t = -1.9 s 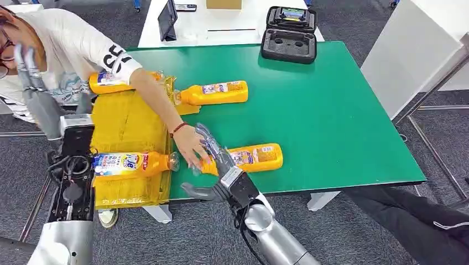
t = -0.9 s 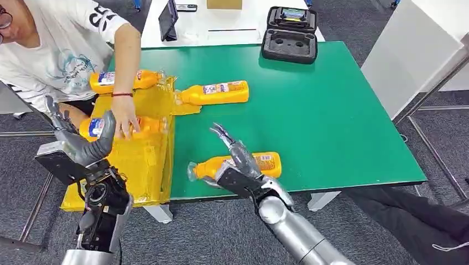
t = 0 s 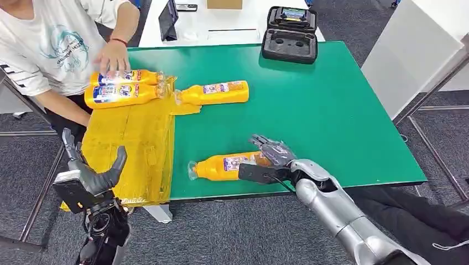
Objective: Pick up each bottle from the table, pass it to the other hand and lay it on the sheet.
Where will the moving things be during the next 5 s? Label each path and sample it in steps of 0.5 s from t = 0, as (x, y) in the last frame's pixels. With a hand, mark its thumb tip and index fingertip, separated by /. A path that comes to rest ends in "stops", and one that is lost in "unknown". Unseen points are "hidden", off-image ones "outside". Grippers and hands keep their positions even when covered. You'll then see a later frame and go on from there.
orange detergent bottle: (237, 166) (236, 166) (235, 164) (231, 160) (226, 155) (217, 132) (210, 141) (199, 150) (192, 160) (184, 169) (184, 170)
left robot hand: (122, 147)/(66, 130) (123, 150)/(70, 133) (124, 150)/(72, 134) (126, 151)/(73, 136) (127, 153)/(75, 138) (140, 154)/(97, 135) (173, 163)/(143, 128) (191, 176)/(164, 136) (201, 184)/(177, 144) (201, 183)/(187, 142) (195, 174)/(182, 137)
right robot hand: (248, 176)/(251, 139) (254, 178)/(250, 141) (257, 179)/(249, 145) (253, 176)/(246, 146) (247, 174)/(241, 143) (232, 164)/(240, 130) (223, 174)/(232, 139) (216, 183)/(223, 146) (211, 190)/(215, 154) (206, 199)/(209, 163) (204, 200)/(209, 164)
human hand with red bracelet on the right: (95, 61)/(103, 74) (77, 59)/(74, 70) (87, 71)/(91, 81) (86, 71)/(91, 81) (86, 72)/(91, 81) (88, 70)/(92, 80) stops

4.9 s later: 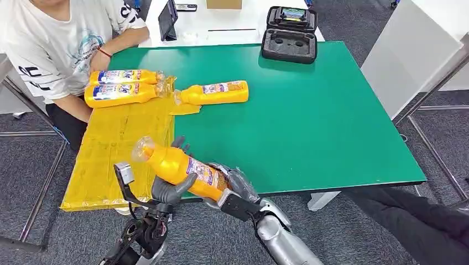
orange detergent bottle: (184, 170) (185, 171) (190, 173) (191, 171) (150, 142) (120, 116) (119, 123) (121, 133) (126, 144) (127, 152) (129, 157)
orange detergent bottle: (213, 93) (213, 93) (213, 93) (213, 93) (213, 93) (213, 93) (213, 93) (213, 93) (224, 101) (225, 116) (227, 121)
left robot hand: (196, 175)/(182, 138) (193, 168)/(182, 135) (199, 174)/(191, 147) (202, 171)/(192, 145) (166, 137)/(144, 117) (135, 126)/(125, 95) (128, 136)/(137, 102) (131, 144)/(141, 116) (138, 157)/(147, 129) (141, 166)/(150, 137) (144, 172)/(154, 141)
right robot hand: (204, 200)/(209, 164) (204, 201)/(209, 165) (205, 206)/(210, 168) (206, 203)/(215, 152) (223, 184)/(220, 139) (233, 177)/(227, 130) (221, 180)/(230, 125) (210, 181)/(232, 120) (204, 180)/(225, 117) (199, 179)/(217, 115) (198, 178)/(215, 115)
human hand on the left: outside outside outside outside outside outside outside (193, 86)/(193, 98) (212, 97)/(206, 109) (212, 112)/(207, 127) (213, 116)/(208, 133)
bystander's hand: outside outside outside outside outside outside outside (453, 214)/(444, 220) (451, 219)/(442, 225) (451, 223)/(442, 230) (451, 225)/(443, 232)

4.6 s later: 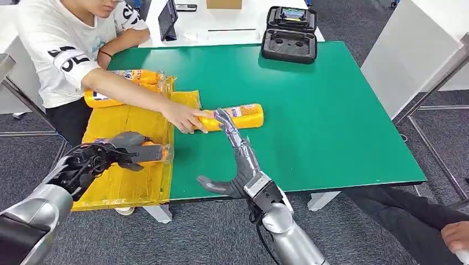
orange detergent bottle: (128, 154) (129, 157) (130, 161) (130, 162) (128, 156) (122, 136) (117, 117) stops
orange detergent bottle: (226, 119) (228, 122) (229, 124) (229, 124) (229, 124) (229, 124) (226, 137) (218, 170) stops
left robot hand: (141, 168)/(150, 139) (145, 173)/(155, 142) (148, 179)/(159, 145) (162, 172)/(168, 141) (157, 147)/(155, 117) (115, 118)/(88, 81) (77, 120)/(37, 93) (104, 144)/(59, 134) (115, 153)/(66, 144) (119, 154)/(69, 144) (121, 154)/(71, 144)
right robot hand: (198, 179)/(215, 114) (197, 178)/(215, 115) (197, 178)/(215, 116) (199, 182)/(215, 121) (199, 183)/(217, 123) (200, 181)/(217, 122) (212, 166)/(225, 113) (241, 137)/(248, 95) (239, 141)/(239, 101) (227, 158)/(220, 116) (214, 173)/(202, 130)
human hand on the left: (212, 115)/(207, 131) (213, 117)/(209, 134) (214, 119)/(211, 136) (182, 86)/(178, 97) (108, 132)/(111, 144) (102, 115)/(105, 133) (129, 112)/(131, 136) (188, 158)/(182, 179) (198, 164)/(194, 183) (136, 117)/(136, 128) (76, 97)/(78, 105)
bystander's hand: (451, 224)/(442, 231) (451, 225)/(443, 232) (452, 226)/(444, 234) (456, 212)/(446, 214) (445, 193)/(439, 204) outside outside outside outside outside outside

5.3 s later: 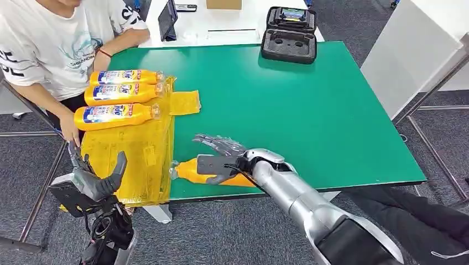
orange detergent bottle: (218, 172) (218, 172) (220, 172) (221, 172) (221, 172) (221, 169) (220, 167) (218, 167) (215, 165) (207, 163) (200, 161)
left robot hand: (122, 152)/(72, 143) (121, 154)/(72, 143) (120, 154)/(72, 144) (120, 155)/(72, 145) (120, 156)/(73, 146) (120, 156)/(73, 146) (120, 157)/(73, 148) (121, 160)/(73, 151) (130, 164)/(86, 151) (152, 171)/(117, 149) (174, 179)/(148, 147)
right robot hand: (207, 182)/(193, 139) (218, 182)/(204, 142) (234, 183)/(223, 144) (237, 186)/(224, 148) (237, 187)/(224, 149) (236, 185)/(224, 151) (235, 184)/(223, 152) (234, 184)/(222, 151) (230, 185)/(221, 151) (222, 189)/(218, 152) (214, 192)/(215, 153)

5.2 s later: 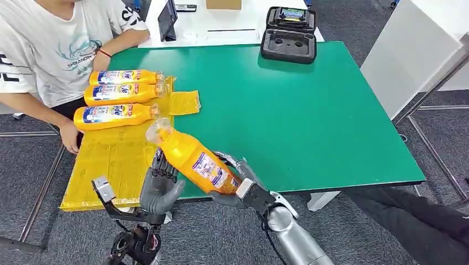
orange detergent bottle: (197, 160) (185, 171) (179, 178) (177, 178) (177, 178) (170, 176) (163, 175) (135, 129) (112, 97) (110, 120) (116, 133)
left robot hand: (182, 182)/(160, 146) (187, 183)/(168, 147) (191, 183)/(179, 142) (190, 182)/(179, 142) (188, 180)/(179, 143) (181, 175)/(170, 146) (173, 170)/(162, 149) (146, 136)/(131, 106) (123, 114)/(110, 77) (117, 133)/(127, 102) (124, 145)/(133, 117)
right robot hand: (210, 193)/(214, 153) (199, 204)/(203, 163) (194, 209)/(195, 168) (193, 209)/(193, 167) (192, 209)/(193, 167) (190, 209)/(192, 165) (188, 209)/(191, 163) (202, 194)/(193, 154) (219, 179)/(200, 143) (237, 173)/(219, 128) (224, 182)/(224, 127)

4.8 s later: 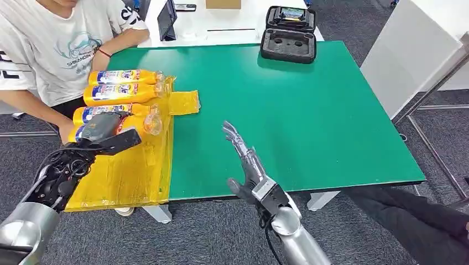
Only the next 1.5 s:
orange detergent bottle: (114, 130) (119, 138) (117, 153) (116, 157)
left robot hand: (121, 141)/(130, 113) (128, 151)/(138, 123) (128, 166)/(139, 140) (128, 169)/(139, 145)
right robot hand: (229, 180)/(224, 127) (216, 186)/(226, 127) (209, 185)/(221, 126) (206, 183)/(217, 125)

